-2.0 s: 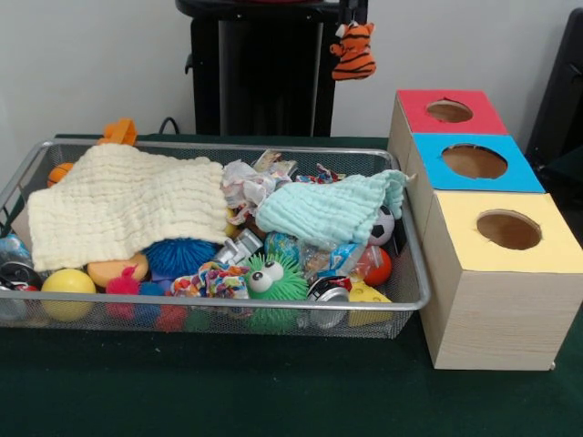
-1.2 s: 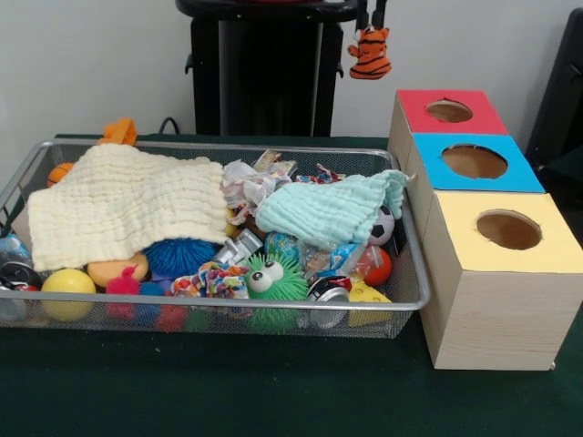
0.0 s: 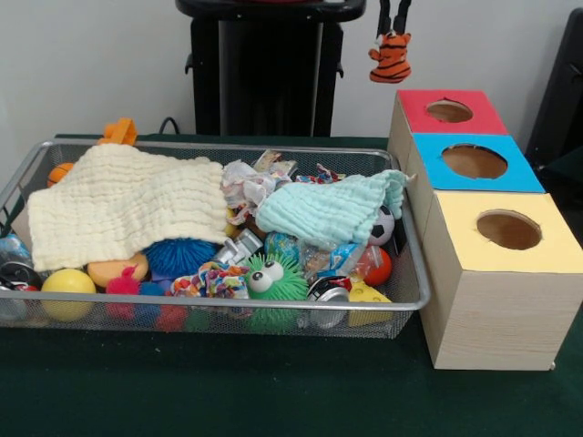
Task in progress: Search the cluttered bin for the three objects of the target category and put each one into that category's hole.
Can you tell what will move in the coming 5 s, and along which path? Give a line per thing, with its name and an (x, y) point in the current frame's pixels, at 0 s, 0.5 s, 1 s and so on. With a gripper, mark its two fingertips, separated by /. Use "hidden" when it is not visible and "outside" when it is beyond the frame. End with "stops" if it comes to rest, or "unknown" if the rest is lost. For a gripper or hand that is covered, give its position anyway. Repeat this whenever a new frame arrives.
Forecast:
orange striped plush tiger: (391, 58) (404, 55) (413, 50) (415, 48) (419, 47) (426, 45) (435, 47) (444, 51) (445, 57) (443, 65) (441, 68)
gripper: (388, 42)/(387, 42) (401, 38)/(401, 38) (409, 33)/(409, 33) (412, 30)/(411, 30) (415, 30)/(415, 30) (423, 27)/(423, 27) (430, 29)/(429, 29) (441, 34)/(441, 33) (442, 41)/(442, 41) (439, 48)/(438, 48) (437, 51)/(437, 51)

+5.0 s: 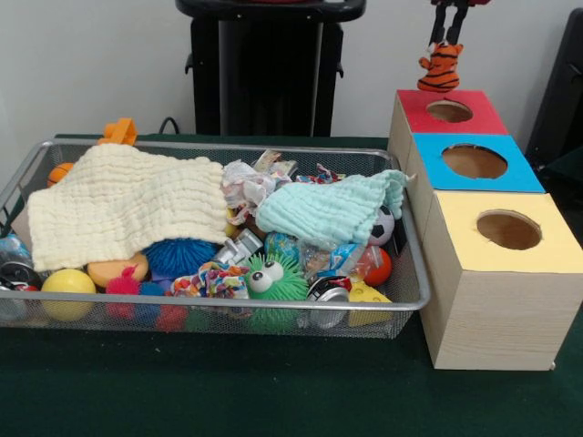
orange striped plush tiger: (441, 68) (447, 67) (449, 71) (448, 79) (447, 84) (444, 86) (444, 88) (447, 92) (450, 93) (454, 92) (455, 92)
gripper: (437, 51)/(437, 51) (444, 50)/(443, 50) (446, 54)/(446, 54) (445, 63)/(444, 63) (443, 69)/(442, 69) (442, 70)/(441, 69) (442, 72)/(441, 72) (447, 76)/(446, 76) (449, 76)/(448, 76) (454, 76)/(454, 76) (456, 75)/(456, 75)

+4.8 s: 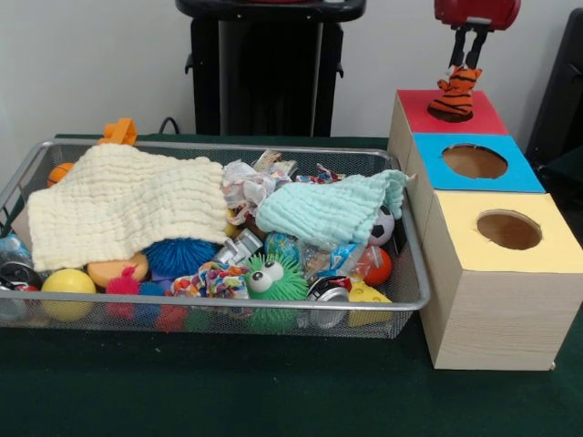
orange striped plush tiger: (455, 92) (455, 93) (454, 98) (452, 102) (452, 103) (452, 102) (452, 103) (451, 105) (451, 105) (450, 105) hidden
gripper: (456, 75)/(456, 75) (456, 76)/(456, 76) (453, 83)/(453, 83) (448, 89)/(448, 89) (448, 89)/(447, 89) (447, 89)/(447, 89) (449, 94)/(448, 94) (446, 96)/(445, 96) (446, 96)/(445, 96) (443, 95)/(443, 95) (443, 102)/(437, 101)

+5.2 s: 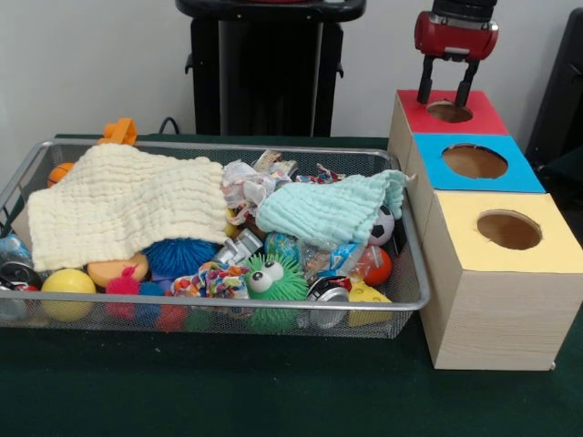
gripper: (450, 104)/(424, 102) (450, 104)/(424, 102) (451, 103)/(424, 101) (447, 78)/(417, 76) (435, 43)/(401, 41) (375, 45)/(340, 42) (337, 53)/(303, 50) (298, 64)/(265, 61) (280, 68)/(247, 67) (257, 66)/(224, 66) (229, 66)/(195, 66)

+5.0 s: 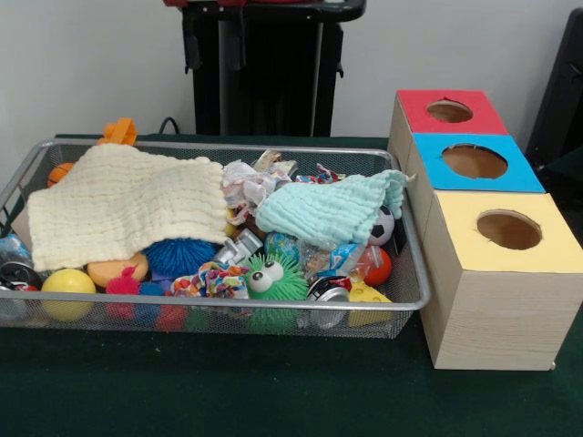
gripper: (223, 67)/(190, 67) (180, 71)/(148, 71) (144, 82)/(112, 82) (142, 83)/(109, 82) (143, 96)/(108, 96) (131, 110)/(96, 110) (142, 130)/(107, 130) (165, 152)/(131, 154) (174, 159)/(141, 161) (176, 159)/(143, 161) (182, 168)/(150, 171)

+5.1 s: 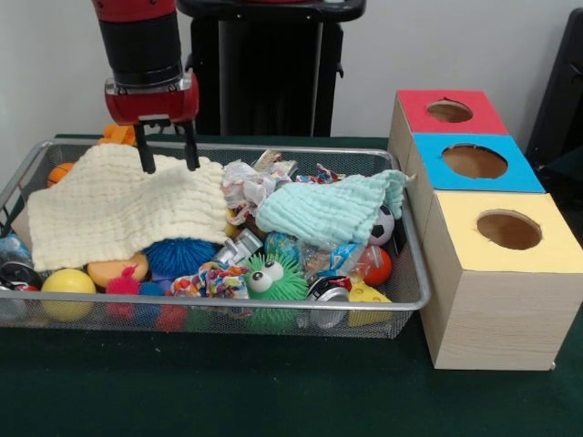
cream quilted cloth: (126, 205) (126, 204) (126, 204) (127, 203) (128, 203) (129, 202) (130, 202) (131, 203) (162, 184) (208, 146) (217, 127)
blue rubber toy: hidden hidden hidden hidden hidden hidden hidden hidden (201, 182) (225, 149) (236, 127)
gripper: (185, 171)/(153, 174) (189, 174)/(159, 177) (188, 174)/(157, 176) (193, 179)/(164, 182) (198, 186)/(168, 189) (180, 189)/(180, 189) (179, 189)/(179, 189) (175, 178)/(175, 178) (191, 135)/(191, 135) (211, 92)/(211, 92) (231, 64)/(231, 64)

